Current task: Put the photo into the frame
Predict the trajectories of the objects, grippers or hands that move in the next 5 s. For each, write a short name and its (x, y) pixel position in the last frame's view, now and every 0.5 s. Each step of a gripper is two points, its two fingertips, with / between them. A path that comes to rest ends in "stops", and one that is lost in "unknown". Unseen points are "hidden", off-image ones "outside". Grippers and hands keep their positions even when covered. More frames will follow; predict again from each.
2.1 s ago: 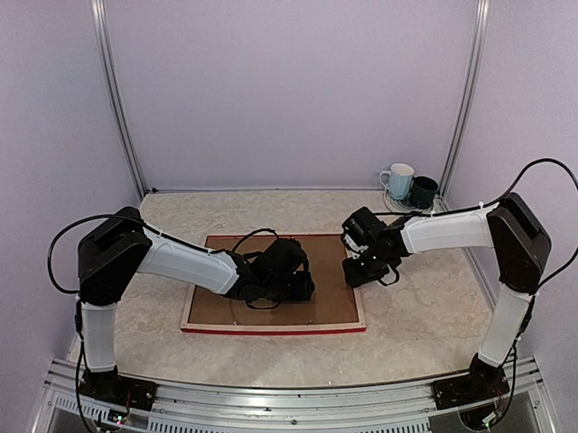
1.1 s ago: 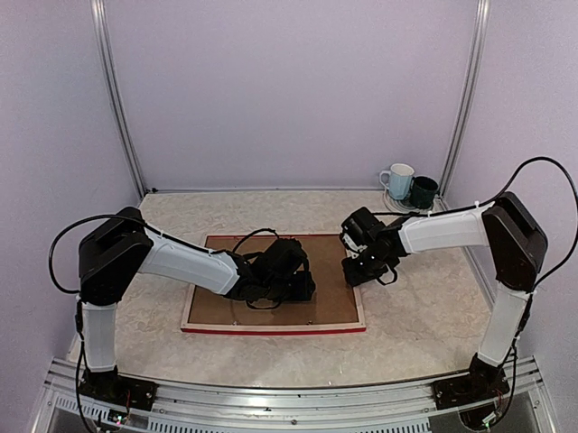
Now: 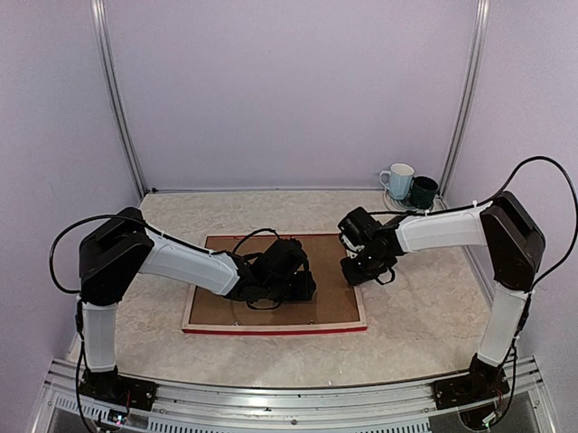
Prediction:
robot's left gripper: (299, 289)/(314, 289) (299, 289)/(315, 288) (279, 279)/(298, 279) (208, 263)/(238, 262) (184, 265)/(210, 263) (184, 263)/(206, 260) (190, 264)/(206, 262) (195, 264)/(205, 262) stops
robot's right gripper: (351, 278)/(358, 276) (352, 279)/(362, 275) (343, 261)/(366, 254) (346, 281)/(368, 273) (346, 288)/(368, 280) (345, 293)/(367, 285) (345, 294)/(363, 287) (344, 290)/(358, 286) stops

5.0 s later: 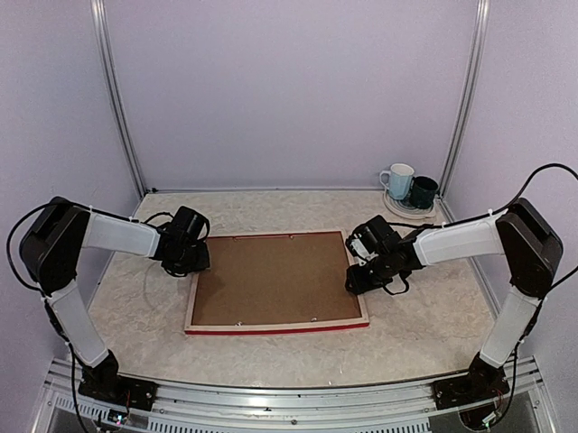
robot's left gripper: (197, 264)/(202, 263) (196, 267)/(206, 265) (197, 265)/(203, 264) (192, 265)/(208, 262) (195, 238)/(229, 235) (246, 258)/(278, 279) (278, 297)/(293, 332) (290, 314)/(296, 339) (292, 324)/(294, 331) (293, 327)/(294, 332) (295, 314)/(297, 319)
robot's right gripper: (346, 288)/(359, 284) (347, 287)/(359, 284) (347, 287)/(360, 284) (346, 287)/(360, 283) (341, 274)/(369, 266) (355, 270)/(385, 261) (364, 274)/(393, 265) (364, 275)/(393, 266) (365, 270)/(394, 262) (363, 271)/(389, 262) (355, 275)/(375, 253)

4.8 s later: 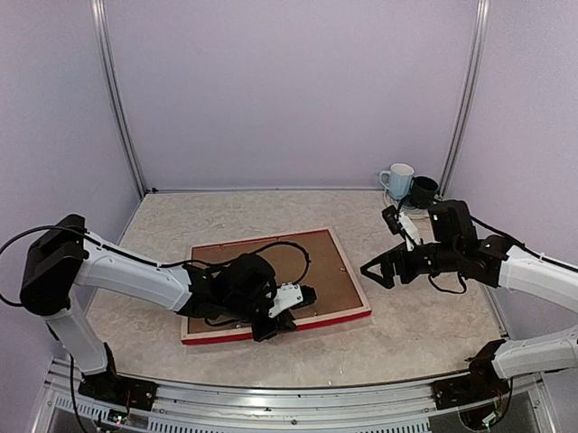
red picture frame with sunset photo: (269, 278) (265, 277) (262, 277) (260, 276) (259, 274) (263, 273) (260, 265) (260, 259) (265, 246) (284, 228) (311, 216)
robot's left gripper: (293, 322)/(294, 326) (293, 308)/(295, 312) (288, 298)/(290, 302) (287, 295)/(289, 299) (286, 292)/(287, 296) (283, 269)/(289, 283) (241, 185)/(266, 214) (164, 175)/(201, 185) (141, 179)/(176, 181) (142, 184)/(176, 185) (149, 188)/(181, 190)
robot's right gripper: (362, 270)/(384, 257) (345, 290)/(356, 249) (347, 318)/(346, 267) (336, 311)/(335, 275) (331, 292)/(331, 278) (333, 293)/(332, 282) (327, 281)/(327, 270) (324, 268)/(324, 257) (322, 250)/(323, 239) (341, 201)/(346, 194) (365, 184)/(371, 183)

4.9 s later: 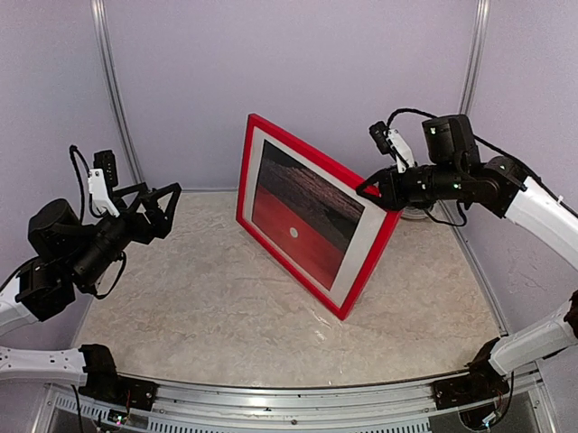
red picture frame with sunset photo: (304, 216) (335, 214) (352, 225) (355, 236) (346, 239) (331, 239) (316, 241) (302, 248) (295, 251) (294, 254) (294, 257)
robot's left gripper: (146, 185)/(178, 186) (158, 204)/(189, 206) (176, 224)/(205, 227) (197, 239)/(227, 242) (219, 294)/(244, 280) (229, 320)/(240, 293) (250, 318)/(257, 293) (256, 316)/(257, 294) (256, 305)/(256, 293) (252, 303)/(252, 296) (246, 294)/(246, 288)
robot's right gripper: (359, 187)/(365, 185) (393, 190)/(399, 192) (414, 220)/(418, 225) (414, 245)/(416, 251) (398, 258)/(400, 263) (376, 261)/(377, 267) (355, 270)/(356, 276) (337, 279)/(339, 285) (327, 285)/(329, 291) (330, 304)/(337, 318) (350, 294)/(366, 308)

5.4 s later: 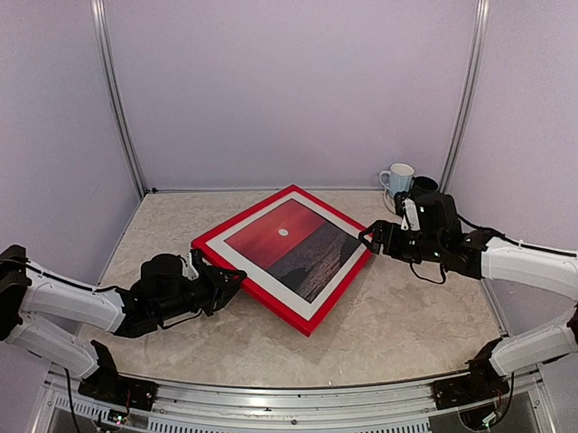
red picture frame with sunset photo: (294, 249) (296, 255) (300, 262) (301, 271) (303, 274) (303, 267) (296, 258) (290, 257) stops
robot's left gripper: (243, 281)/(245, 275) (238, 286)/(240, 280) (235, 289)/(238, 282) (233, 298)/(238, 290) (231, 300)/(240, 290) (228, 274)/(239, 262) (222, 250)/(237, 238) (215, 249)/(236, 235) (189, 255)/(217, 239) (149, 217)/(180, 204) (122, 218)/(154, 209)
robot's right gripper: (360, 235)/(384, 243) (351, 215)/(373, 218) (354, 237)/(372, 241) (356, 246)/(374, 249) (361, 258)/(382, 261) (361, 263)/(383, 266) (352, 269)/(375, 272) (347, 271)/(371, 274) (361, 262)/(390, 262) (389, 231)/(418, 223) (402, 229)/(432, 220)

